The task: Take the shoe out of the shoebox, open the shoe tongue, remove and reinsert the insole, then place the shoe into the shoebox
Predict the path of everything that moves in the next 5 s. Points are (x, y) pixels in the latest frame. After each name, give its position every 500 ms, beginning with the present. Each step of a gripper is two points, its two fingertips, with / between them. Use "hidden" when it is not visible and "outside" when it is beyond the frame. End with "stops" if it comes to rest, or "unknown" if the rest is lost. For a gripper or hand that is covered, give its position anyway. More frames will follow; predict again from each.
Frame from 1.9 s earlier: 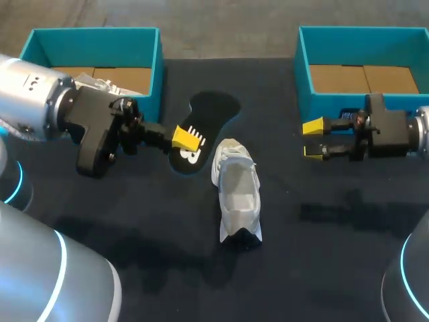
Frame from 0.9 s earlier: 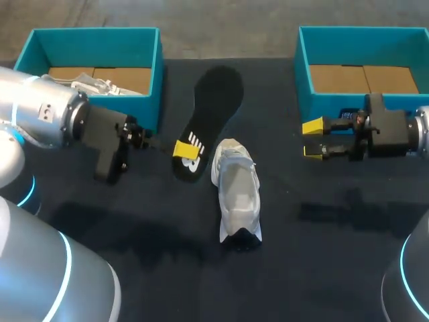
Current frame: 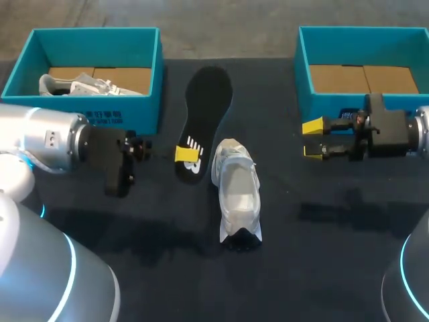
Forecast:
robot's right gripper: (303, 131)/(304, 150) (303, 131)/(304, 150) (282, 115)/(284, 138) (262, 101)/(267, 125) (254, 91)/(258, 117) (230, 85)/(234, 112) (222, 88)/(225, 102) (224, 94)/(226, 106) (220, 97)/(221, 102) (216, 96)/(218, 101) (217, 98)/(217, 99)

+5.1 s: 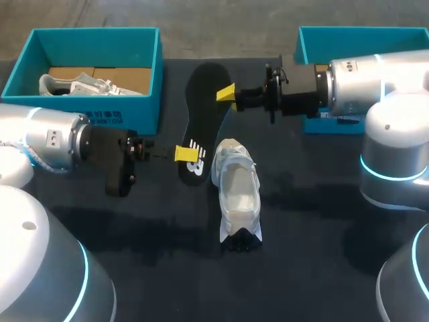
black insole with white logo: (204, 123) (210, 127) (213, 134) (213, 139) stops
robot's left gripper: (197, 155)/(198, 155) (170, 150)/(171, 154) (148, 113)/(139, 126) (153, 81)/(128, 99) (168, 65)/(133, 77) (176, 65)/(135, 61) (204, 68)/(160, 67) (224, 78)/(182, 74) (218, 76)/(178, 76) (183, 75)/(148, 86) (174, 75)/(145, 90)
robot's right gripper: (217, 98)/(217, 99) (221, 102)/(222, 103) (224, 110)/(224, 111) (224, 115)/(224, 116) (225, 120)/(225, 121) stops

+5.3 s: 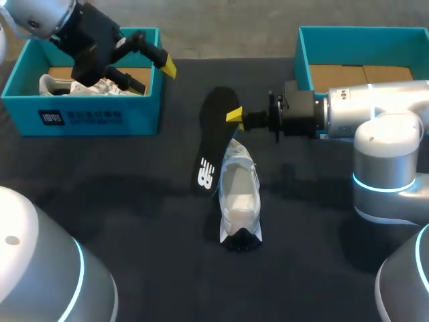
black insole with white logo: (214, 141) (214, 141) (214, 141) (214, 141) (214, 143) (212, 144) (211, 145) (210, 145) (209, 146) (208, 146) (203, 167)
robot's left gripper: (173, 74)/(146, 90) (168, 88)/(150, 105) (174, 100)/(167, 119) (178, 107)/(177, 131) (192, 108)/(195, 132) (202, 112)/(204, 129) (210, 117)/(211, 125) (214, 120)/(214, 121) (216, 120)/(216, 122) (212, 123)/(212, 125) (209, 137)/(209, 138)
robot's right gripper: (226, 119)/(227, 120) (226, 119)/(227, 120) (226, 119)/(227, 120) (227, 119)/(227, 120) (226, 120)/(226, 121) (224, 122)/(224, 123) (223, 121)/(223, 122) (223, 121)/(224, 122) (223, 115)/(226, 128) (236, 115)/(246, 142) (256, 135)/(269, 163)

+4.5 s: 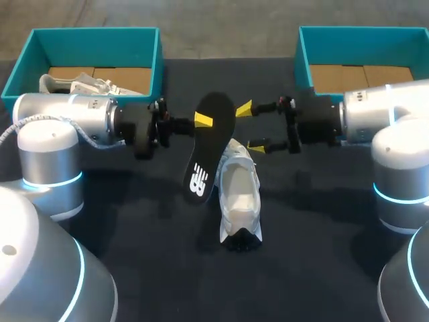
black insole with white logo: (208, 146) (203, 167) (197, 188) (193, 202) (190, 205) (197, 213) (204, 222) (211, 231) stops
robot's left gripper: (212, 123)/(212, 125) (209, 137)/(209, 138) (204, 159)/(204, 161) (202, 183)/(201, 185) (201, 181)/(200, 183) (206, 185)/(206, 188) (218, 206)/(217, 208) (219, 208)/(218, 210) (223, 209)/(223, 211) (221, 208)/(221, 211) (220, 207)/(220, 209)
robot's right gripper: (236, 115)/(246, 142) (256, 135)/(269, 163) (270, 153)/(286, 180) (281, 174)/(299, 202) (285, 175)/(304, 202) (285, 179)/(304, 206) (278, 198)/(299, 225) (275, 202)/(294, 231) (268, 202)/(285, 232) (260, 198)/(277, 228) (263, 200)/(279, 229)

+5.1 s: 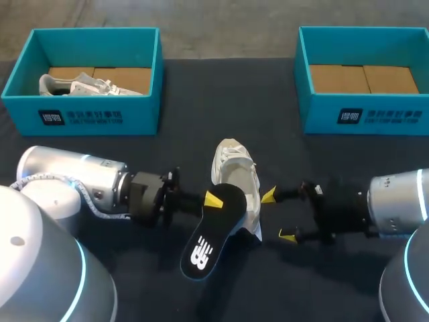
black insole with white logo: (214, 229) (219, 227) (220, 227) (217, 215) (214, 214) (214, 213) (216, 212) (219, 209) (222, 209) (224, 209) (220, 209)
robot's left gripper: (221, 206)/(221, 208) (226, 204)/(226, 206) (228, 206)/(228, 208) (227, 203)/(227, 205) (225, 205)/(225, 207) (224, 204)/(224, 207) (227, 203)/(227, 206) (229, 199)/(229, 202) (230, 199)/(230, 202) (234, 197)/(234, 199) (227, 199)/(227, 201)

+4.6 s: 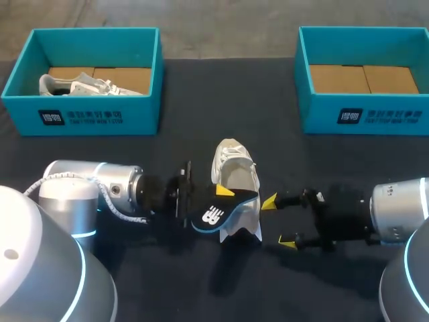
black insole with white logo: (224, 209) (219, 210) (213, 211) (219, 210) (224, 209) (227, 208) (230, 208) (231, 208) (234, 207) (238, 208) (239, 210)
robot's left gripper: (233, 196)/(233, 198) (226, 200)/(226, 202) (222, 199)/(222, 201) (227, 199)/(227, 201) (232, 198)/(232, 200) (234, 197)/(234, 199) (236, 197)/(236, 199) stops

